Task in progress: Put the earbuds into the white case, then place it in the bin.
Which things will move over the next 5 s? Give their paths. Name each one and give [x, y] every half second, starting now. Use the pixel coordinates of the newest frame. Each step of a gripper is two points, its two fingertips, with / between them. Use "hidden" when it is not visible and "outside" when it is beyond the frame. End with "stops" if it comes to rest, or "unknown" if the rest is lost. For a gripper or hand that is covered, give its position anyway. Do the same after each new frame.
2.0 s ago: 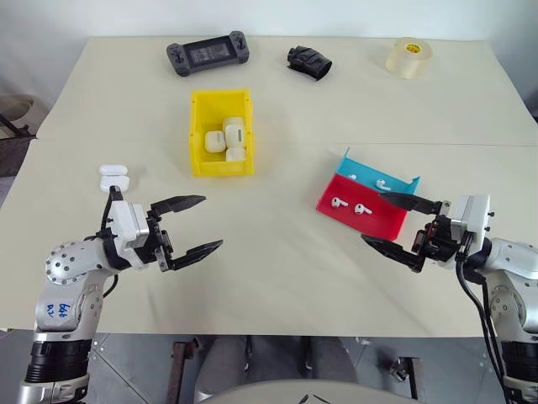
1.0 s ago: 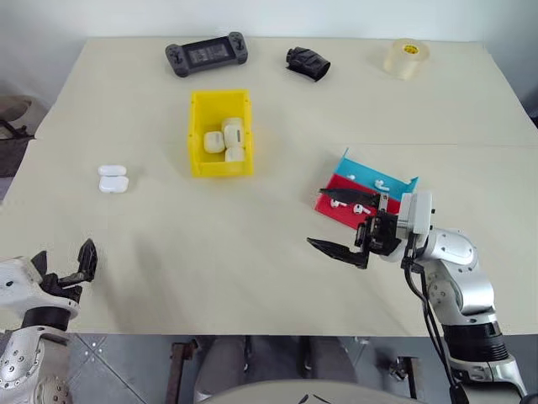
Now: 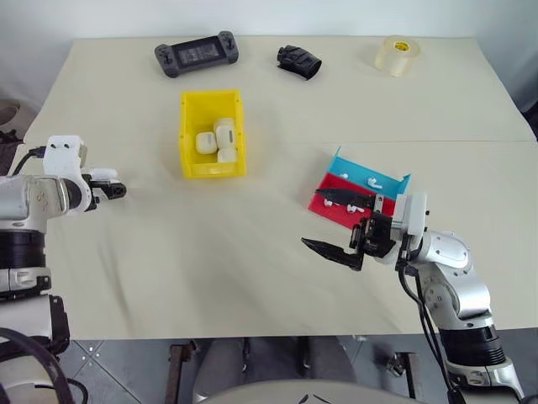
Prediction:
white earbud case: [103, 183] [105, 183] [103, 183] [103, 181] [187, 221] [271, 260] [282, 276] stops
red and blue tray: [358, 196] [360, 196] [359, 196] [357, 195] [361, 197] [366, 199] [364, 199] [366, 199] [367, 204] [369, 210] [381, 222]
white earbud: [354, 209] [356, 209] [354, 208] [352, 208] [357, 209] [361, 210] [360, 210] [361, 210] [363, 215] [366, 223] [381, 236]
white earbud: [330, 202] [332, 202] [331, 202] [330, 201] [334, 202] [338, 204] [336, 204] [338, 203] [339, 210] [341, 219] [356, 236]
white earbud: [374, 183] [376, 183] [375, 183] [372, 183] [377, 184] [381, 186] [379, 186] [382, 185] hidden hidden [382, 199]
white earbud: [345, 177] [346, 177] [346, 177] [343, 176] [347, 177] [351, 178] [350, 179] [352, 178] [351, 183] [349, 191] [357, 204]
left gripper: [95, 193]/[124, 190] [95, 187]/[124, 183] [93, 188]/[125, 186] [92, 188]/[122, 186] [183, 212]/[202, 238] [273, 237]/[282, 290] [290, 253]/[289, 304] [293, 254]/[295, 303] stops
right gripper: [315, 191]/[301, 239] [310, 190]/[297, 237] [308, 189]/[293, 236] [309, 190]/[293, 237] [366, 197]/[347, 242] [423, 205]/[400, 247] [420, 195]/[398, 231] [389, 173]/[368, 202] [376, 182]/[363, 203] [369, 193]/[361, 206] [375, 208]/[372, 218]

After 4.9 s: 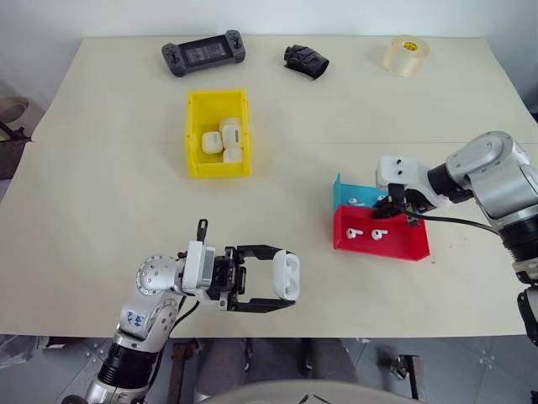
white earbud case: [287, 275] [284, 276] [286, 277] [290, 269] [292, 266] [292, 265] [292, 266] [291, 266] [289, 265] [285, 244] [289, 225]
red and blue tray: [379, 221] [390, 228] stops
white earbud: [379, 234] [391, 243] [393, 245] [392, 244] [392, 244] [393, 243] [396, 248] [397, 251] [389, 249] [345, 212] [306, 204]
white earbud: [353, 233] [366, 246] [369, 247] [367, 246] [368, 246] [369, 245] [368, 245] [368, 245] [369, 246] [369, 246] hidden
white earbud: [382, 199] hidden [395, 208] stops
white earbud: [356, 202] [364, 213] [367, 215] [365, 214] [365, 214] [366, 213] [365, 212] [364, 212] [366, 213] hidden [363, 211]
left gripper: [293, 253]/[296, 302] [290, 254]/[293, 303] [292, 255]/[294, 305] [295, 248]/[297, 297] [296, 245]/[299, 294] [297, 245]/[300, 292] [296, 245]/[300, 293] [296, 246]/[300, 293] [293, 244]/[297, 292] [289, 225]/[294, 271] [291, 208]/[299, 253]
right gripper: [373, 206]/[370, 216] [382, 216]/[380, 226] [396, 199]/[398, 242] [412, 235]/[415, 284] [403, 239]/[411, 285] [389, 233]/[400, 267] [390, 241]/[397, 259] [389, 246]/[395, 257] [382, 243]/[388, 255] [342, 204]/[337, 219] [304, 196]/[296, 210]

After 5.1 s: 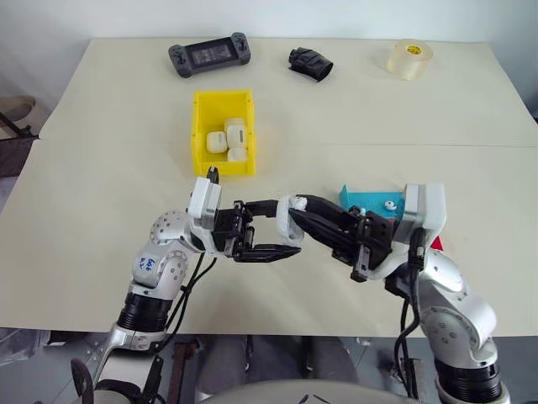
white earbud case: [290, 221] [289, 215] [293, 217] [296, 216] [292, 217] [291, 215] [291, 209] [285, 207] [282, 227] [287, 247] [288, 249]
white earbud: [298, 205] [302, 200] [308, 206] [311, 204] [304, 202] [309, 215] [320, 234] [325, 244] stops
left gripper: [292, 205]/[301, 250] [290, 200]/[301, 243] [294, 202]/[304, 245] [297, 201]/[306, 244] [293, 202]/[303, 245] [292, 200]/[302, 243] [292, 195]/[303, 237] [285, 192]/[297, 235] [282, 210]/[295, 255] [289, 227]/[298, 276] [290, 229]/[299, 278]
right gripper: [297, 196]/[289, 210] [300, 191]/[292, 205] [305, 197]/[298, 212] [309, 195]/[303, 210] [302, 193]/[295, 208] [303, 196]/[297, 215] [308, 198]/[304, 224] [324, 187]/[311, 228] [388, 210]/[374, 255] [388, 220]/[380, 265] [370, 236]/[372, 279]

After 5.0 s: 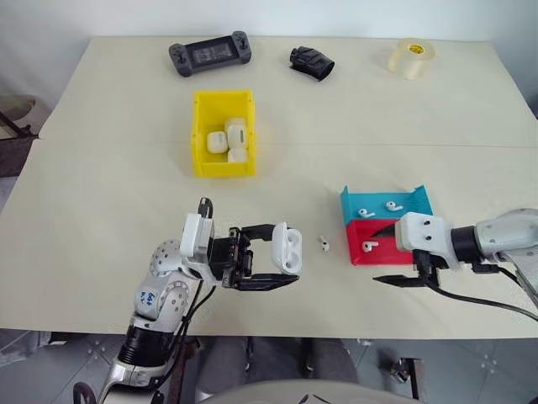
white earbud case: [288, 249] [290, 254] [289, 258] [285, 260] [282, 262] [278, 262] [276, 257] [293, 241] [301, 231] [305, 226] [308, 221]
white earbud: [369, 246] [370, 247] [369, 248] [367, 250] [367, 251] [366, 253] [337, 210] [323, 200] [322, 203] stops
left gripper: [290, 229]/[299, 278] [293, 234]/[303, 283] [293, 237]/[301, 287] [288, 239]/[297, 289] [285, 241]/[294, 290] [281, 241]/[289, 290] [280, 236]/[286, 285] [296, 221]/[301, 268] [304, 213]/[310, 259] [307, 209]/[314, 254] [309, 205]/[316, 249]
right gripper: [370, 236]/[372, 279] [364, 234]/[367, 267] [363, 240]/[367, 263] [361, 244]/[363, 258] [358, 244]/[359, 258] [358, 247]/[358, 260] [331, 200]/[327, 216] [318, 190]/[311, 205] stops

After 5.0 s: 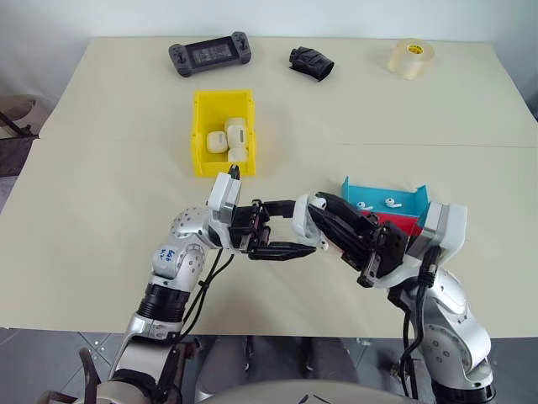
white earbud case: [308, 221] [310, 221] [309, 220] [305, 216] [300, 212] [298, 211] [297, 220] [299, 236] stops
white earbud: [319, 205] [327, 206] [325, 208] [318, 204] [311, 197] [305, 201] [304, 210] [306, 227] [308, 228] [308, 224] [308, 223]
left gripper: [309, 205]/[316, 249] [312, 205]/[318, 248] [311, 204]/[317, 248] [306, 200]/[314, 244] [301, 196]/[310, 240] [299, 195]/[308, 239] [298, 203]/[307, 248] [301, 218]/[310, 264] [303, 219]/[313, 264] [303, 216]/[314, 261] [303, 215]/[314, 259]
right gripper: [317, 194]/[308, 206] [325, 196]/[317, 209] [323, 199]/[316, 213] [316, 195]/[309, 210] [312, 188]/[304, 202] [324, 190]/[312, 216] [386, 199]/[363, 240] [439, 194]/[417, 230] [419, 169]/[406, 204] [401, 179]/[397, 212] [393, 190]/[393, 214]

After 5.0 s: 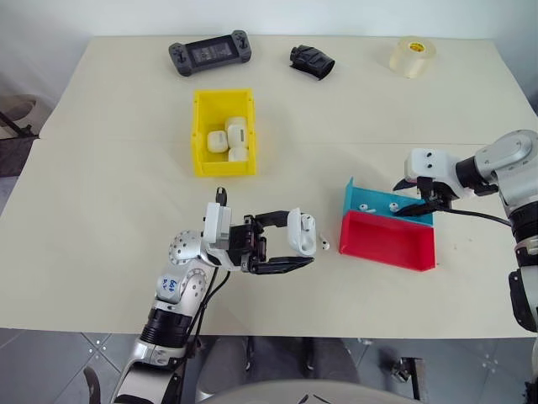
white earbud case: [302, 233] [301, 232] [301, 231] [299, 226] [299, 214] [301, 201] [300, 195] [300, 196] [301, 196] [297, 202] [291, 220]
white earbud: [308, 223] [307, 222] [307, 221] [305, 216] [304, 204] [307, 191] [306, 184] [307, 184] [306, 186] [305, 185] hidden
white earbud: [396, 208] [395, 206] [393, 204] [381, 200] [357, 185] [331, 176] [311, 188] [310, 197] [309, 202] [307, 204] hidden
left gripper: [303, 215]/[314, 259] [303, 213]/[314, 258] [303, 213]/[314, 257] [300, 208]/[312, 252] [299, 197]/[311, 240] [300, 186]/[314, 227] [299, 181]/[314, 221] [300, 182]/[314, 222] [300, 182]/[314, 222] [298, 188]/[308, 226] [293, 205]/[296, 238]
right gripper: [393, 190]/[393, 214] [391, 192]/[392, 212] [387, 197]/[388, 209] [376, 194]/[376, 206] [354, 178]/[350, 191] [332, 167]/[323, 180] [312, 180]/[304, 192] [310, 190]/[302, 202] [313, 194]/[304, 215] [311, 202]/[302, 227] [294, 213]/[290, 224]

